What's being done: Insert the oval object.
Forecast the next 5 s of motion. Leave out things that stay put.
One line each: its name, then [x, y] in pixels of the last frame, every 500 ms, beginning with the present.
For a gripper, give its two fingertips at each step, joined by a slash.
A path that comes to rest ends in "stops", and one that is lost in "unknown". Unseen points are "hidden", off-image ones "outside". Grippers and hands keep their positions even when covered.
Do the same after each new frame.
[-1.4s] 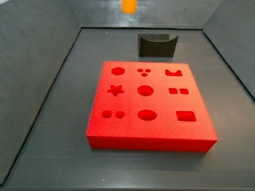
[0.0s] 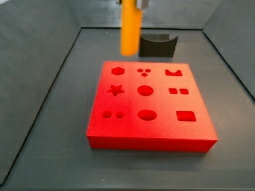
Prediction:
orange oval peg: [131, 24] [145, 39] [161, 57] [157, 67] [155, 74] [155, 80] [155, 85] [155, 90] [153, 92] [152, 93] [147, 95]
gripper: [143, 7]/[120, 2] [158, 36]/[137, 28] [174, 54]/[155, 44] [166, 64]/[154, 53] [156, 75]/[154, 63] [155, 81]/[155, 68] [155, 87]/[155, 72] [152, 91]/[154, 77] [151, 94]/[152, 80] [153, 97]/[153, 83] [145, 96]/[146, 82]

